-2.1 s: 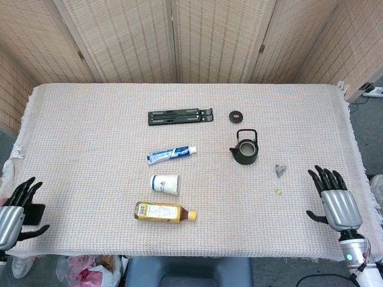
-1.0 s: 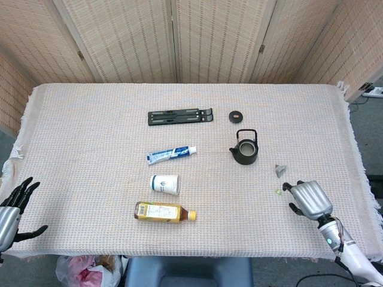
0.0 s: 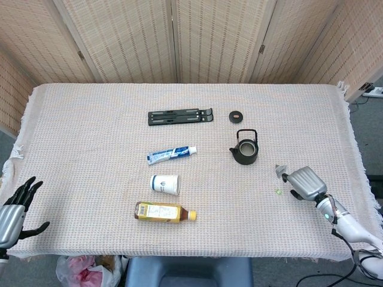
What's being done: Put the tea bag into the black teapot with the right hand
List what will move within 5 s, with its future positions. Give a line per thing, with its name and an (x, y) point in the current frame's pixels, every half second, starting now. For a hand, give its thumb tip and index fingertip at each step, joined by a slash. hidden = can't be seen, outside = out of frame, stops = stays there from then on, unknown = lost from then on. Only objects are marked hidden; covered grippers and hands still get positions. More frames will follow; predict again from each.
grey pyramid tea bag: (281, 170) (281, 170) (281, 170) (281, 170) (281, 170) (281, 170) (281, 170) (281, 170) (266, 177) hidden hidden
right robot hand: (291, 191)/(284, 181) (286, 193)/(279, 184) (284, 194)/(276, 186) (282, 194)/(274, 186) (279, 194)/(273, 187) (278, 192)/(275, 187) (278, 189)/(275, 184) (277, 185)/(275, 180) (269, 175)/(267, 170) (260, 161)/(258, 155) (254, 148)/(252, 141)

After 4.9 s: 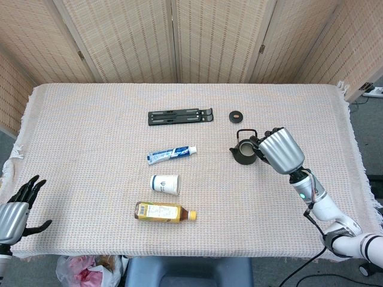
grey pyramid tea bag: hidden (240, 164) (242, 155) (262, 148) (260, 152) (249, 158) (244, 153) (247, 148) stops
right robot hand: (254, 149)/(252, 142) (256, 144)/(254, 138) (253, 140)/(252, 133) (256, 139)/(254, 132) (257, 137)/(255, 130) (251, 132)/(249, 125) (251, 128)/(250, 121) (254, 130)/(252, 123) (260, 141)/(258, 134) (265, 161)/(262, 153) (270, 178)/(262, 167)

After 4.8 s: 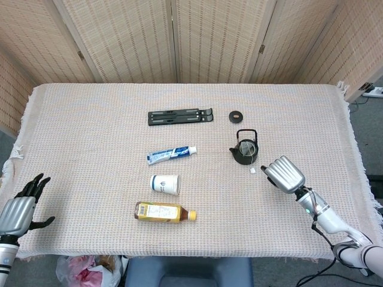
right robot hand: (267, 178)/(262, 168) (273, 179)/(262, 167) (277, 180)/(261, 166) (273, 171)/(259, 159) (268, 163)/(254, 150) (261, 159)/(249, 147) (257, 159)/(246, 147) (257, 161)/(246, 149) (259, 160)/(247, 148) (269, 158)/(255, 142) (304, 191)/(299, 159)

